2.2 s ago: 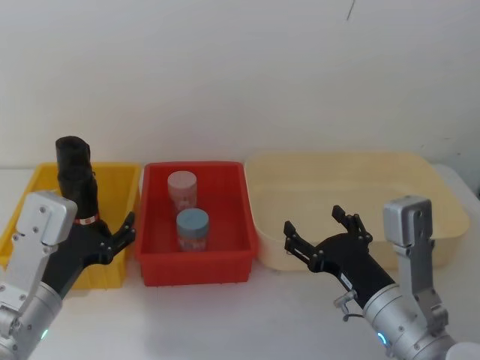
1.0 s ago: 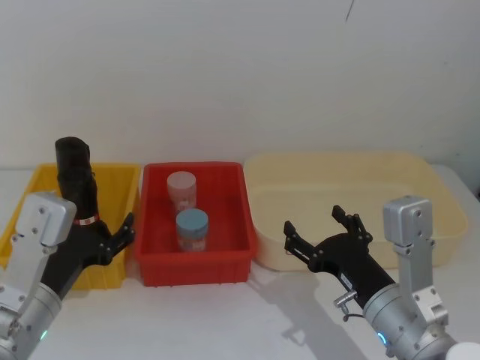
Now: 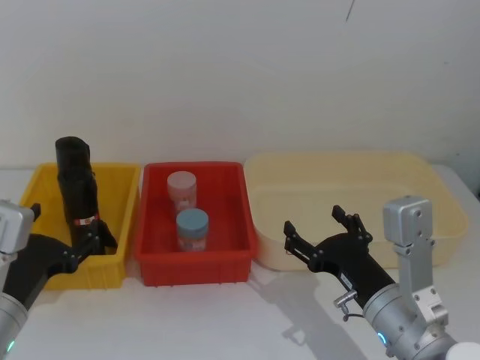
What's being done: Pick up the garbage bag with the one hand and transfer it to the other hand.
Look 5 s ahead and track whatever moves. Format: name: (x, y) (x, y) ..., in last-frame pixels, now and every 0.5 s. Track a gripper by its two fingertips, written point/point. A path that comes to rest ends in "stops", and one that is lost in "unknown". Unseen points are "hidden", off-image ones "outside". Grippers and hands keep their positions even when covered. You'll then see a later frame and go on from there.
black garbage bag roll: (83, 216) (83, 216) (83, 216) (83, 216) (85, 215) (87, 187) (96, 140) (144, 117) (200, 123) (239, 136) (264, 148)
left gripper: (36, 207)/(95, 222) (44, 200)/(100, 215) (53, 193)/(105, 207) (58, 189)/(108, 200) (63, 189)/(104, 194) (69, 162)/(103, 165) (79, 114)/(113, 120) (126, 89)/(159, 100) (183, 95)/(213, 113) (223, 107)/(250, 130) (249, 118)/(275, 144)

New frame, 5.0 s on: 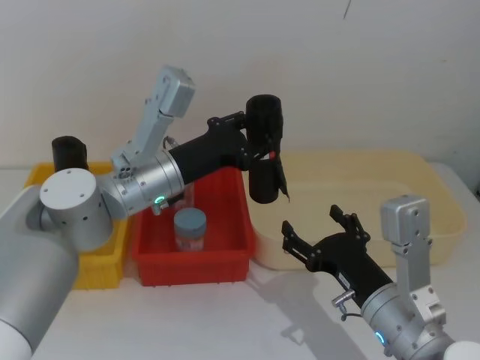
black garbage bag roll: (264, 148) (262, 157) (262, 158) (263, 159) (263, 160) (263, 160) (263, 160) (263, 160) (263, 160) (264, 160) (268, 158)
left gripper: (249, 118)/(275, 144) (247, 125)/(271, 151) (247, 126)/(271, 152) (247, 127)/(271, 154) (247, 128)/(271, 155) (248, 128)/(273, 155) (249, 128)/(274, 155) (250, 128)/(274, 155) (250, 128)/(274, 155) (250, 128)/(274, 155) (250, 124)/(278, 154)
right gripper: (286, 225)/(335, 209) (286, 225)/(335, 209) (278, 223)/(327, 207) (271, 222)/(320, 205) (263, 220)/(312, 203) (255, 215)/(302, 198) (247, 210)/(293, 192) (239, 201)/(284, 183) (239, 195)/(279, 182) (241, 191)/(277, 181) (246, 188)/(281, 179)

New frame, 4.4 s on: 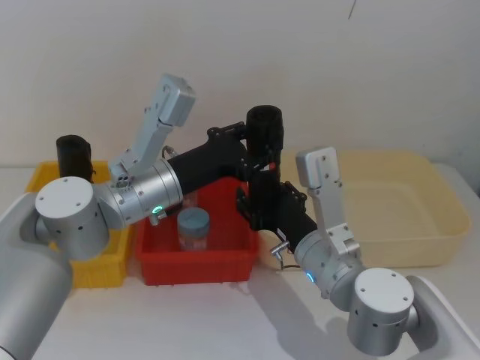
black garbage bag roll: (263, 160) (267, 159) (271, 158) (282, 154) (325, 140) (368, 143) (363, 176) stops
left gripper: (250, 128)/(274, 155) (250, 125)/(277, 154) (250, 122)/(280, 153) (251, 119)/(283, 152) (251, 119)/(284, 151) (251, 119)/(284, 151) (243, 118)/(278, 149) (222, 114)/(259, 143) (163, 110)/(209, 138) (109, 110)/(162, 137) (85, 113)/(141, 139)
right gripper: (240, 192)/(276, 182) (245, 189)/(280, 180) (250, 185)/(285, 178) (261, 179)/(296, 174) (302, 161)/(341, 162) (348, 142)/(393, 147) (357, 133)/(404, 134) (349, 122)/(398, 122) (323, 126)/(373, 122) (286, 154)/(335, 141) (245, 194)/(292, 172)

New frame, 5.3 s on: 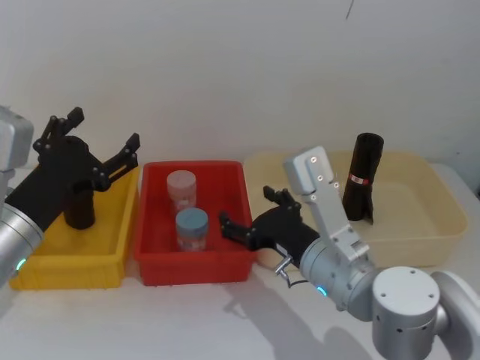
small jar with blue lid: (192, 231) (192, 231) (192, 231) (192, 231) (192, 231) (192, 231) (192, 231) (191, 231) (187, 228) (192, 211) (211, 189)
right gripper: (223, 217)/(268, 191) (201, 234)/(245, 209) (184, 240)/(228, 215) (175, 242)/(218, 216) (176, 236)/(219, 212) (177, 230)/(221, 208) (172, 234)/(213, 212) (169, 237)/(207, 216) (171, 231)/(204, 215) (178, 210)/(210, 198) (201, 181)/(235, 173)

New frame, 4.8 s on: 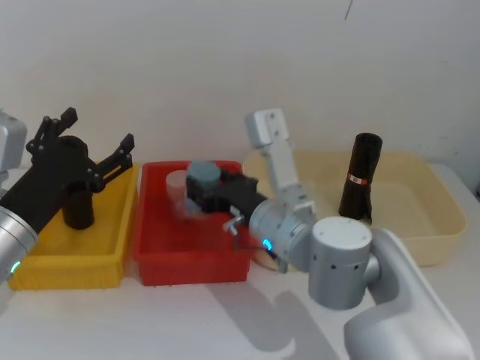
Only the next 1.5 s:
small jar with blue lid: (201, 187) (226, 191) (250, 196) (275, 200)
right gripper: (188, 183)/(221, 175) (220, 177)/(257, 170) (252, 172)/(293, 165) (283, 166)/(329, 160)

